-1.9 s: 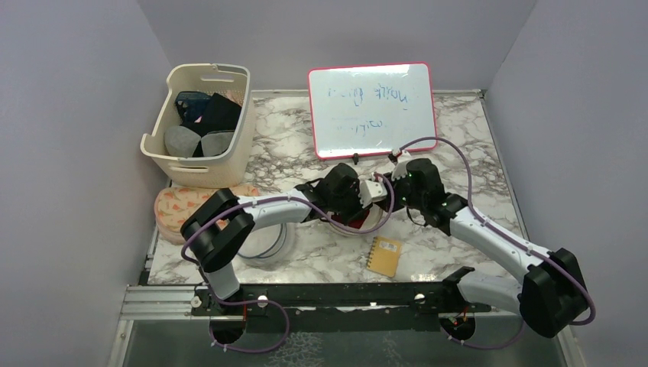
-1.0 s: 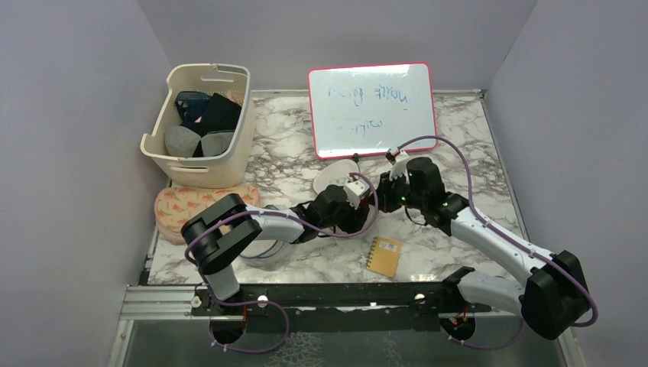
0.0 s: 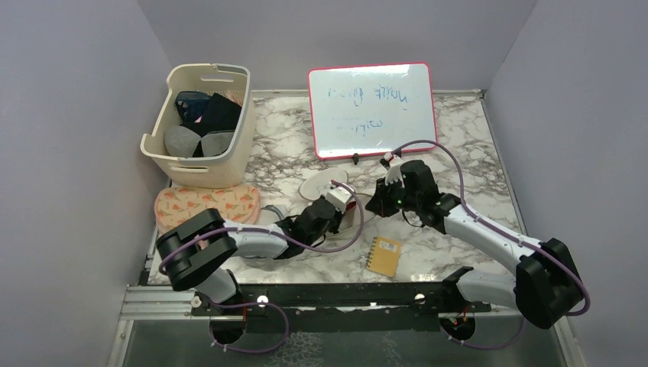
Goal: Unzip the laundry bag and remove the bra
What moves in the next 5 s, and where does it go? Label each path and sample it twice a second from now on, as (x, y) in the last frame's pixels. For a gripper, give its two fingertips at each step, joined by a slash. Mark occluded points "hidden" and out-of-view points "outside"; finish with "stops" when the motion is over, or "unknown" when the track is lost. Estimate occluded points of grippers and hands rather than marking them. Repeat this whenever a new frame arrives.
round white mesh laundry bag: (335, 202) (344, 204) (344, 210) (342, 214) (340, 214) (339, 213) (339, 215) (338, 215) (345, 206) (355, 202) (372, 203)
red bra: (349, 208) (354, 208) (354, 205) (346, 177) (296, 111) (234, 81) (195, 79) (198, 100) (217, 115) (223, 118) (223, 118)
robot's left gripper: (343, 209)/(345, 210) (352, 211)/(354, 213) (352, 214)/(354, 216) (355, 186)/(357, 188) (305, 108)/(308, 108) (235, 80)/(238, 80) (207, 71)/(209, 71) (203, 95)/(211, 95) (209, 89)/(244, 89) (295, 186)/(322, 190) (303, 208)/(329, 204)
robot's right gripper: (366, 206)/(367, 206) (364, 204)/(365, 204) (365, 203)/(366, 202) (362, 205)/(363, 205) (364, 203)/(365, 202) (364, 204)/(366, 203) (365, 206)/(366, 206) (364, 205)/(365, 205) (373, 187)/(375, 187) (376, 185)/(395, 178) (373, 187)/(398, 178)

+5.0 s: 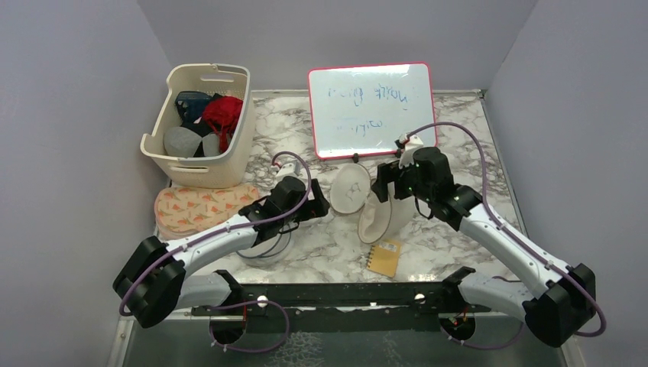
round white mesh laundry bag: (372, 203) (370, 207) (369, 207) (368, 207) (358, 203) (355, 192) (358, 203) (358, 211) (358, 213) stops
robot's left gripper: (302, 208)/(328, 203) (317, 207)/(339, 201) (326, 216)/(340, 205) (336, 205)/(340, 201) (325, 191)/(326, 190) (320, 170)/(322, 171) (342, 196)/(343, 198) (349, 221)/(349, 222) (353, 232)/(353, 235) (355, 217)/(354, 242) (345, 185)/(359, 216)
robot's right gripper: (373, 186)/(398, 177) (378, 191)/(405, 186) (376, 182)/(401, 175) (379, 183)/(404, 175) (381, 183)/(406, 174) (386, 178)/(411, 169) (398, 174)/(424, 164) stops

